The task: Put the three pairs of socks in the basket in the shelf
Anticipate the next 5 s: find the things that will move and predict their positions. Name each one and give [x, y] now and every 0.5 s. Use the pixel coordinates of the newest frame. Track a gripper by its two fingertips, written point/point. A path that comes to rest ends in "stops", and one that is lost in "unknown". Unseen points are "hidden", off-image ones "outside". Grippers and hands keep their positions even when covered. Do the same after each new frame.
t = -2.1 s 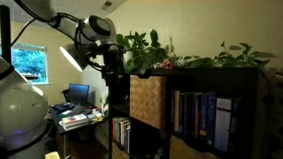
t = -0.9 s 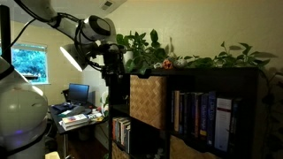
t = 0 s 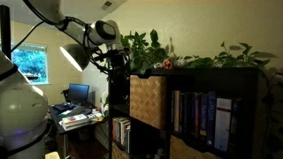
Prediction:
gripper: [128, 84]/[117, 86] [135, 83]/[123, 85] [135, 83]/[123, 85] [139, 80]/[127, 84] [142, 76]/[131, 81] [146, 78]/[135, 84] [147, 80]/[136, 86] [146, 82]/[135, 87] [144, 81]/[133, 86] [138, 77]/[126, 81] [136, 73]/[125, 78]

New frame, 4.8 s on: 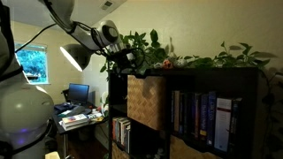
gripper: [136, 75]/[124, 80] [139, 72]/[127, 77] [143, 78]/[131, 83] [143, 82]/[131, 86] [142, 82]/[131, 86] [140, 82]/[128, 86] [138, 83]/[126, 86] [138, 82]/[126, 85] [142, 75]/[130, 79] [151, 64]/[140, 70] [155, 62]/[143, 68]

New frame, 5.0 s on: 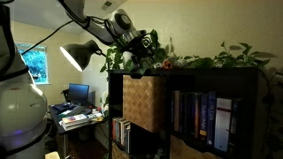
orange patterned socks: [168, 64] [168, 64] [168, 64] [168, 64] [168, 64] [168, 64] [168, 64] [167, 63] [166, 62] [163, 62] [158, 63]
small white patterned socks: [158, 66] [158, 66] [158, 66] [158, 66] [158, 66] [158, 66] [158, 66] [157, 65] [157, 64] [153, 64] [148, 65]
gripper: [155, 62]/[143, 68] [158, 60]/[147, 66] [168, 56]/[157, 62] [173, 59]/[164, 63] [174, 56]/[165, 60] [172, 57]/[163, 60] [173, 60]/[164, 63] [173, 63]/[166, 65] [169, 62]/[166, 63] [165, 60]/[163, 61] [160, 63]/[158, 64]

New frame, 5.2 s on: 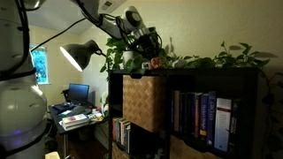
gripper: [158, 63]/[156, 64] [156, 65]/[154, 65] [153, 67]/[152, 68] [150, 80]/[144, 80] [152, 74]/[143, 75] [159, 62]/[149, 66] [166, 57]/[156, 61] [172, 58]/[161, 61] [178, 59]/[167, 62] [182, 61]/[171, 64] [183, 63]/[175, 65]

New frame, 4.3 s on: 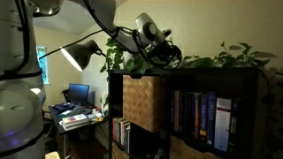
grey rolled socks: [179, 64] [178, 63] [178, 63] [174, 62] [164, 62] [154, 66] [149, 73] [149, 77] hidden hidden hidden
gripper: [180, 60]/[170, 63] [183, 63]/[173, 65] [181, 64]/[177, 65] [174, 64]/[172, 64] [164, 64]/[162, 64] [153, 65]/[152, 65] [148, 75]/[147, 76] [151, 75]/[145, 77] [154, 66]/[144, 70] [150, 71]/[145, 73] [144, 71]/[143, 71]

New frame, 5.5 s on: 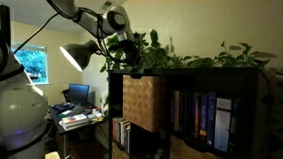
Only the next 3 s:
gripper: [137, 72]/[136, 72] [132, 80]/[131, 80] [132, 85]/[132, 85] [137, 87]/[137, 87] [141, 87]/[141, 87] [144, 87]/[144, 86] [146, 86]/[146, 86]

